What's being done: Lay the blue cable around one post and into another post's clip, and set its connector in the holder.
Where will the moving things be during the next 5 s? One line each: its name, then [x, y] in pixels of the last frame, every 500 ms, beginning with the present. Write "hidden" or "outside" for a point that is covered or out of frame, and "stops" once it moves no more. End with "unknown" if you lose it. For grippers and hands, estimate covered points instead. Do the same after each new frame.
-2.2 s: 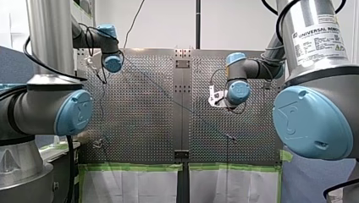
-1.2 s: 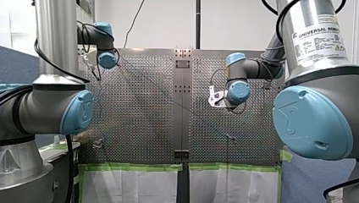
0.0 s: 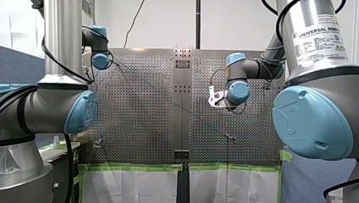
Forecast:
blue cable: [155, 91] [156, 97] [157, 99] stops
robot's left gripper: [100, 51] [101, 55] [99, 57] [98, 61] [103, 69] [104, 72] [104, 72] [103, 71] [103, 71] [105, 69] [107, 67]

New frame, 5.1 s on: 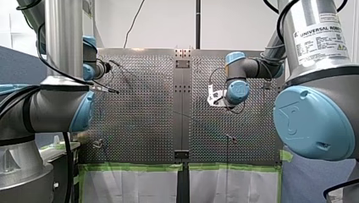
robot's left gripper: [107, 67] [110, 66] [110, 68] [107, 73] [117, 74] [126, 88] [130, 107] [148, 93] [157, 104] [154, 106] [142, 106]
robot's right gripper: [228, 103] [228, 103] [228, 103] [228, 103] [222, 101] [217, 101] [216, 101] [213, 101] [211, 102] [208, 103] [205, 104]

